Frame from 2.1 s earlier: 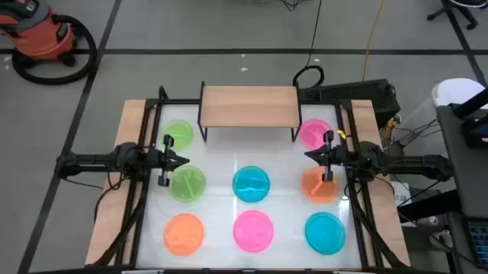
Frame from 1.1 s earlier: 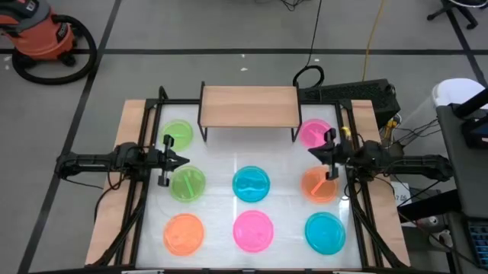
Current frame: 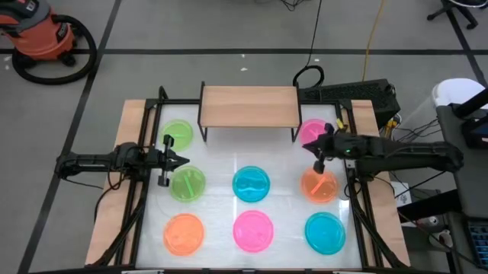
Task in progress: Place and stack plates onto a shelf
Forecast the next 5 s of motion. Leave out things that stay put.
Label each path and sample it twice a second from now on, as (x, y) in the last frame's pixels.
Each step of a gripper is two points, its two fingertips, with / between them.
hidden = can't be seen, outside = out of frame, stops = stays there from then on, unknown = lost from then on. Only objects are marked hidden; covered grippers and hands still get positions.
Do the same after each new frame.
pink plate: (316, 134) (316, 134) (316, 134) (316, 133) (316, 125) (313, 94) (277, 104) (277, 108) stops
robot's right gripper: (303, 146)/(303, 145) (305, 147)/(309, 140) (307, 148)/(311, 143) (310, 144)/(310, 143) (310, 129)/(310, 129) (301, 104)/(301, 104) (270, 118)/(270, 118) (268, 121)/(268, 120) (263, 127)/(266, 121) (274, 159)/(274, 152) (278, 171)/(278, 164)

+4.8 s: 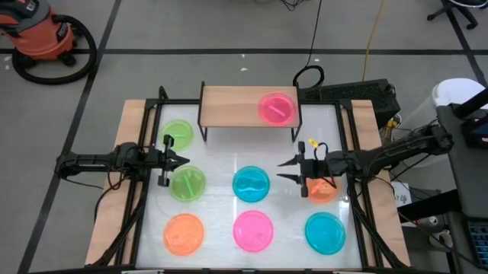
pink plate: (253, 231) (253, 231) (253, 231) (253, 231) (253, 231) (253, 231) (253, 231) (253, 231) (255, 229) (257, 218) (267, 142)
robot's left gripper: (190, 161)/(190, 162) (188, 160)/(188, 160) (185, 157)/(185, 158) (188, 165)/(188, 166) (218, 193)/(218, 194) (237, 231)/(236, 232) (238, 234)/(233, 238) (237, 236)/(231, 239) (241, 231)/(238, 233) (241, 224)/(241, 224) (255, 152)/(255, 152)
robot's right gripper: (277, 172)/(277, 165) (280, 173)/(280, 166) (280, 174)/(280, 166) (280, 172)/(280, 165) (280, 171)/(280, 164) (280, 172)/(280, 165) (280, 172)/(280, 165) (280, 172)/(280, 165) (280, 172)/(280, 165) (286, 174)/(285, 166) (307, 175)/(306, 166)

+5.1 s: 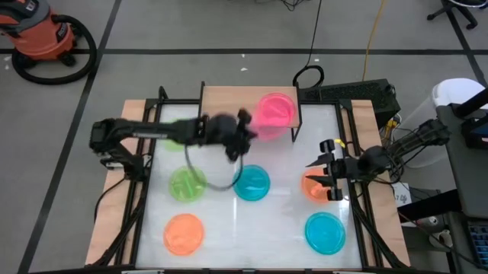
pink plate: (269, 122) (273, 105) stops
robot's left gripper: (257, 134)/(257, 135) (262, 117)/(262, 118) (267, 109)/(265, 117) (247, 114)/(249, 125) (207, 147)/(206, 159) (212, 160)/(212, 171) stops
robot's right gripper: (307, 175)/(305, 167) (305, 176)/(304, 168) (304, 175)/(303, 167) (302, 176)/(301, 167) (296, 161)/(298, 153) (294, 171)/(295, 164) (303, 196)/(305, 190) (308, 195)/(310, 189) stops

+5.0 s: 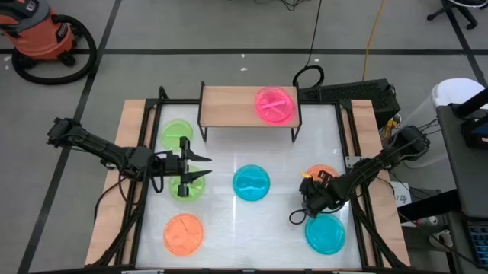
orange plate: (322, 182) (315, 178) (300, 190) (284, 151) (274, 102) (273, 97) (275, 103) (276, 110) stops
robot's right gripper: (309, 196)/(311, 191) (310, 193)/(310, 193) (303, 197)/(303, 197) (288, 171)/(288, 171) (271, 112)/(271, 112) (260, 108)/(260, 108) (266, 108)/(266, 108) (271, 119)/(271, 119) (268, 123)/(271, 117) (280, 133)/(282, 123) (281, 157)/(282, 147)

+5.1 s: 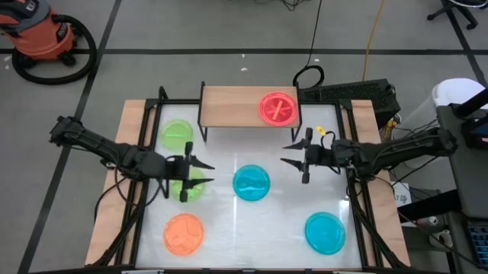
orange plate: (184, 234) (184, 234) (184, 234) (184, 234) (184, 233) (185, 231) (194, 227) (215, 208) (257, 140) (275, 114) (276, 111)
robot's left gripper: (216, 168)/(215, 179) (208, 193)/(205, 202) (202, 200)/(199, 208) (194, 205)/(191, 213) (196, 209)/(194, 216) (195, 210)/(193, 217) (199, 217)/(198, 217) (218, 191)/(218, 191) (246, 114)/(246, 114) (262, 96)/(262, 96) (262, 91)/(262, 91)
robot's right gripper: (281, 158)/(282, 148) (282, 159)/(283, 150) (282, 159)/(283, 150) (282, 159)/(283, 150) (282, 159)/(283, 150) (282, 159)/(283, 150) (282, 159)/(283, 150) (284, 158)/(285, 149) (293, 154)/(294, 144) stops

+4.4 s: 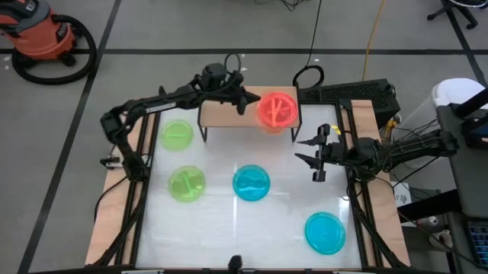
robot's left gripper: (259, 98)/(259, 98) (263, 93)/(263, 93) (262, 90)/(265, 94) (251, 78)/(251, 85) (229, 124)/(229, 132) (216, 136)/(216, 143) (216, 135)/(216, 143) (210, 136)/(210, 143) (198, 136)/(198, 144) stops
robot's right gripper: (296, 153)/(297, 143) (295, 154)/(296, 144) (295, 154)/(296, 144) (293, 157)/(294, 147) (291, 160)/(292, 151) (289, 163)/(290, 154) (287, 160)/(288, 151) (310, 194)/(310, 186) (313, 212)/(313, 206) (313, 219)/(313, 212) (315, 217)/(314, 216)

